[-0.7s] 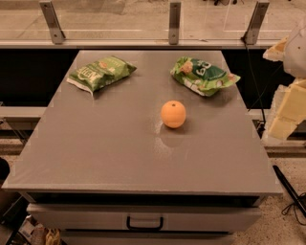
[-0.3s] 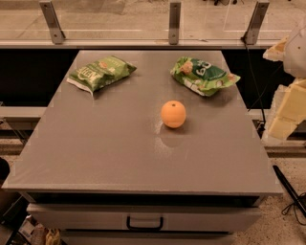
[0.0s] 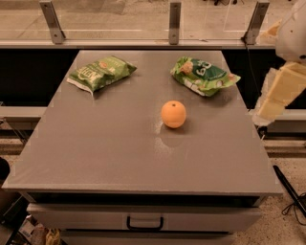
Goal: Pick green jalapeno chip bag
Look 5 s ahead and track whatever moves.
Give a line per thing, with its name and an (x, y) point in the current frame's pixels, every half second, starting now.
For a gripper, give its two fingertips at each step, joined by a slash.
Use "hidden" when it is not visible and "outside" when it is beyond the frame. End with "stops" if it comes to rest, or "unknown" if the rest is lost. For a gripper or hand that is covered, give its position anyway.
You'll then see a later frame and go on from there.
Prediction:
robot gripper with cream fingers: (259, 122)/(257, 41) (222, 91)/(223, 13) (188, 76)/(186, 4) (160, 68)/(152, 4) (148, 69)/(140, 8) (136, 79)/(131, 20) (122, 89)/(120, 35) (111, 94)/(111, 44) (105, 91)/(106, 45) (99, 87)/(102, 49) (97, 81)/(98, 61)

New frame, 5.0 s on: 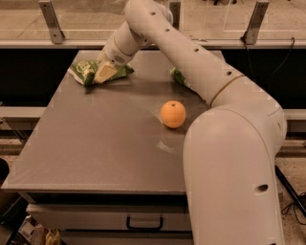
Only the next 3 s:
green jalapeno chip bag: (99, 71) (98, 70) (97, 69) (96, 68) (94, 63) (91, 54) (89, 41)
robot gripper with cream fingers: (97, 81)/(98, 61) (96, 77)/(97, 63) (96, 74)/(96, 63) (95, 72)/(95, 61) (93, 65)/(92, 55) (90, 55)/(88, 44) (88, 43)/(86, 31)

